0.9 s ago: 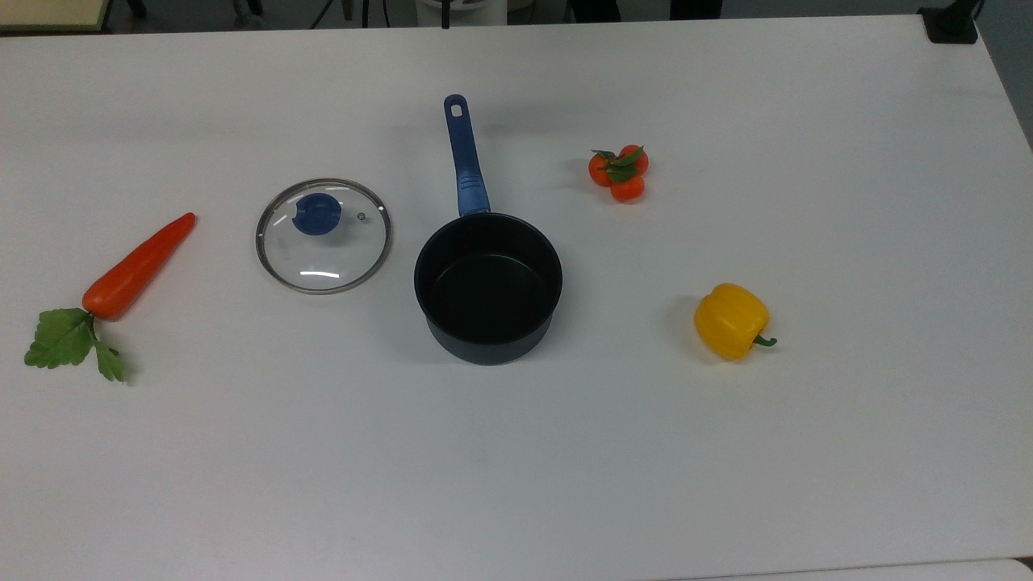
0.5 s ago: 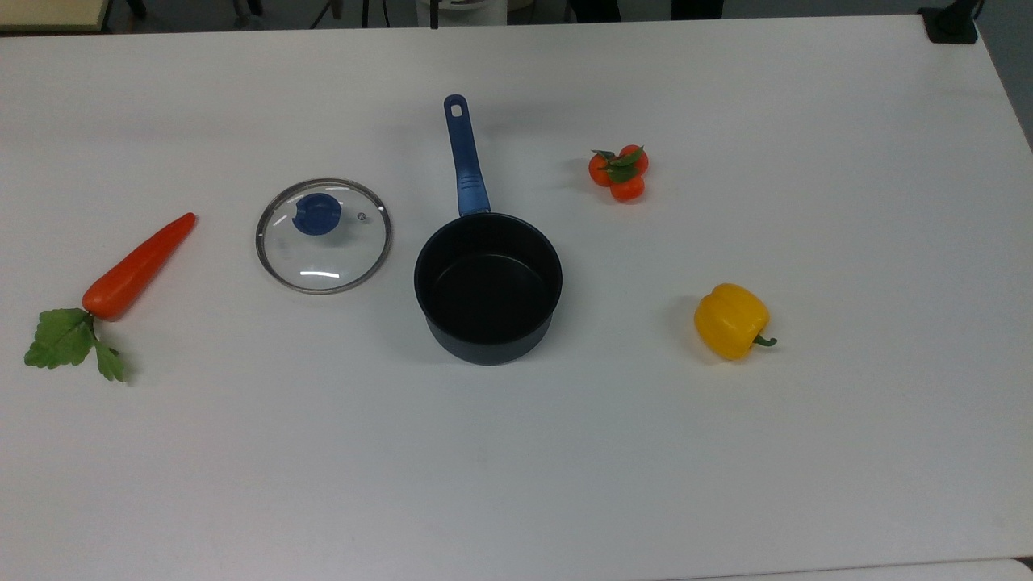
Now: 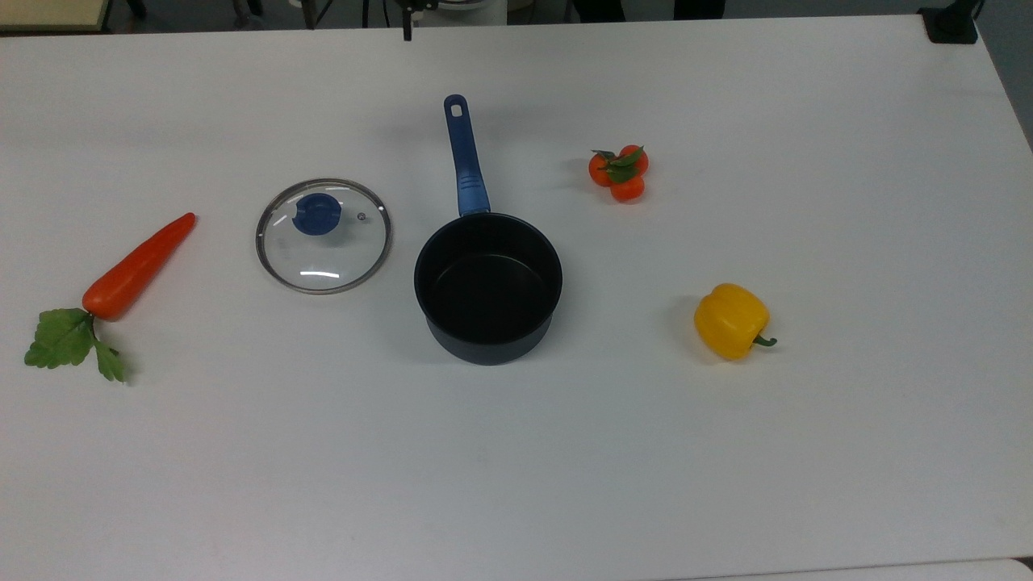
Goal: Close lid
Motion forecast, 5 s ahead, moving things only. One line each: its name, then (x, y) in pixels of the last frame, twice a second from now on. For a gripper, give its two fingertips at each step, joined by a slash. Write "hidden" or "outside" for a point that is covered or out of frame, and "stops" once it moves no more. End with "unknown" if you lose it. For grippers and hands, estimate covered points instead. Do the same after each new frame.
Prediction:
glass lid with blue knob: (323, 236) (323, 236) (323, 236) (323, 236) (323, 236) (320, 236) (306, 215) (317, 197) (394, 202) (463, 248) (484, 268)
gripper: (316, 24)/(404, 34) (275, 83)/(358, 88) (269, 164)/(344, 169) (279, 202)/(350, 206) (288, 207)/(341, 211) (292, 208)/(337, 211) (270, 192)/(316, 197) (264, 159)/(314, 166) (363, 169)/(417, 170) (438, 214)/(491, 210) (457, 245)/(507, 240)

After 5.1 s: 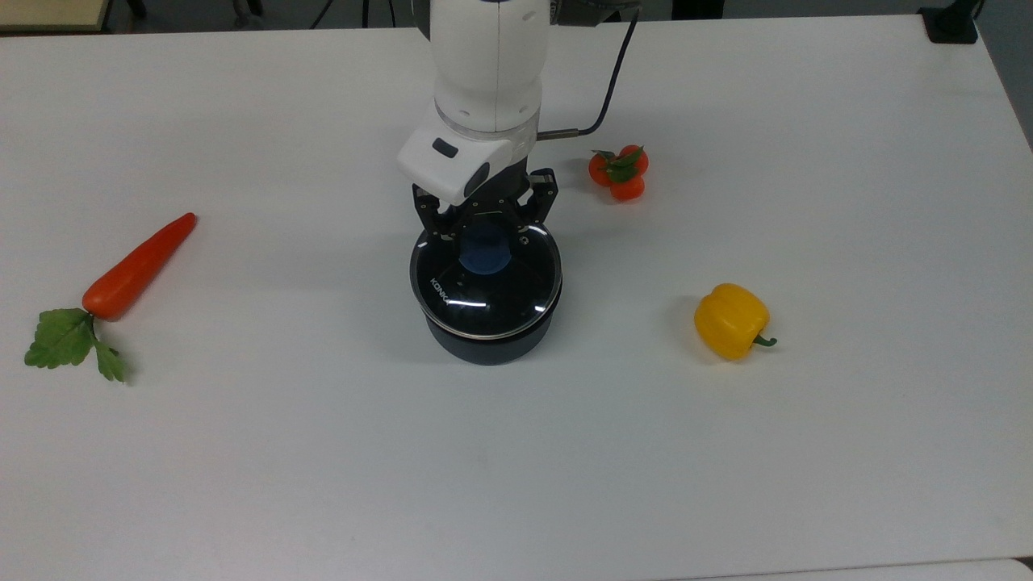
gripper: (458, 246)/(508, 241) (465, 255)/(515, 250) (464, 260)/(514, 257) (462, 248)/(512, 245) (462, 244)/(512, 242) (463, 244)/(512, 242) (464, 249)/(514, 247) (464, 250)/(514, 248) (455, 248)/(523, 246) (431, 176)/(513, 177) (362, 50)/(451, 60)

